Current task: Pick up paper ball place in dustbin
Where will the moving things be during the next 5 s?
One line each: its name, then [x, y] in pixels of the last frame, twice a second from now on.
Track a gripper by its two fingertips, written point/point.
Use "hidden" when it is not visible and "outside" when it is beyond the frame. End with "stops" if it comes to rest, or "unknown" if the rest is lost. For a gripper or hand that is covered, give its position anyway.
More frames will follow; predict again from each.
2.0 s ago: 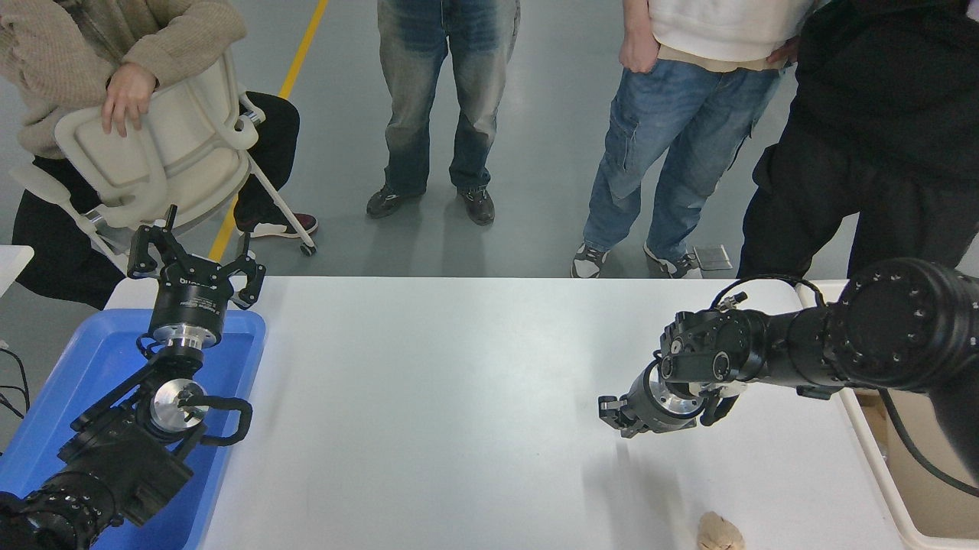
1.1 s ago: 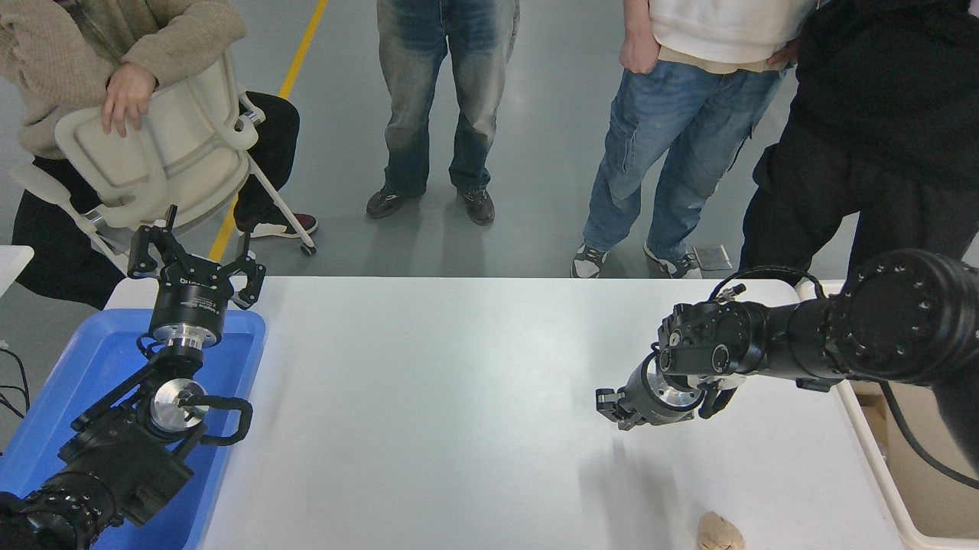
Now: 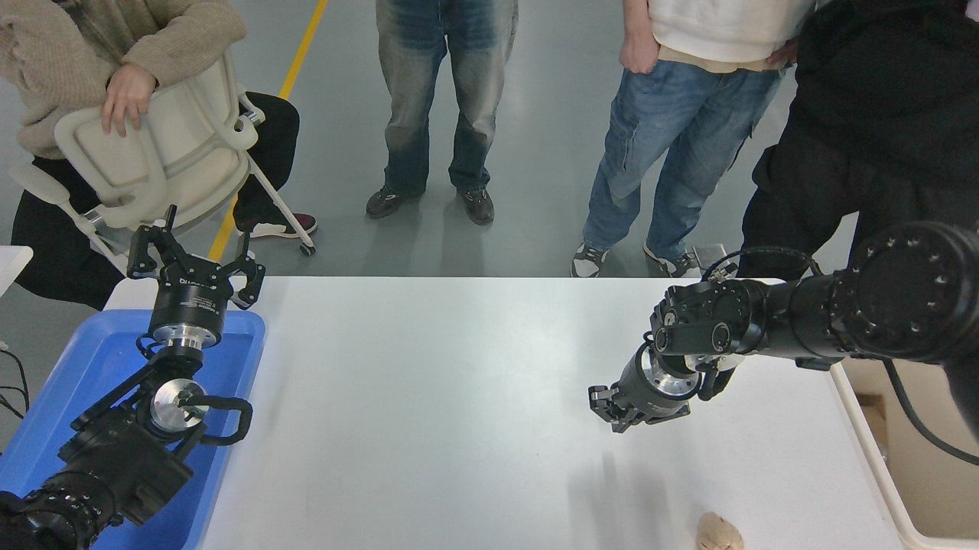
robot's right gripper: [623, 425]/[623, 425] [633, 376]/[633, 376] [674, 271]/[674, 271] [651, 236]/[735, 238] [708, 230]/[797, 232] [757, 255]/[849, 265] [798, 383]/[886, 409] [750, 493]/[831, 525] [718, 501]/[786, 531] [692, 519]/[759, 545] [692, 536]/outside

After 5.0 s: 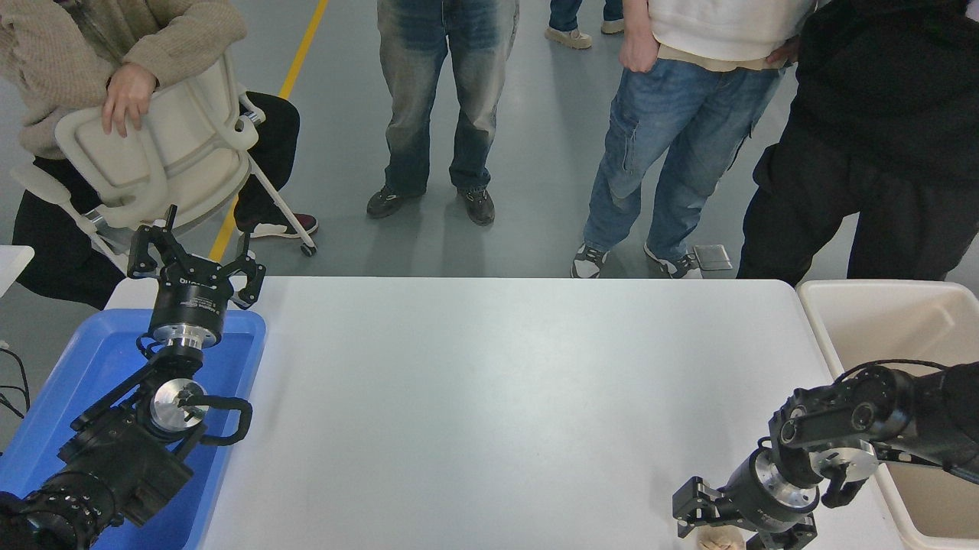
crumpled brown paper ball: [720, 535] [719, 539] [735, 519] [785, 454] [831, 333] [896, 307] hidden [968, 409] [964, 390] [965, 382] hidden
robot's right gripper: [692, 536]/outside [716, 548]/[716, 548] [734, 533]/[734, 533] [787, 454]/[787, 454] [832, 333]/[832, 333] [899, 314]/[899, 314] outside outside [958, 401]/[958, 401] [937, 375]/outside [945, 366]/outside

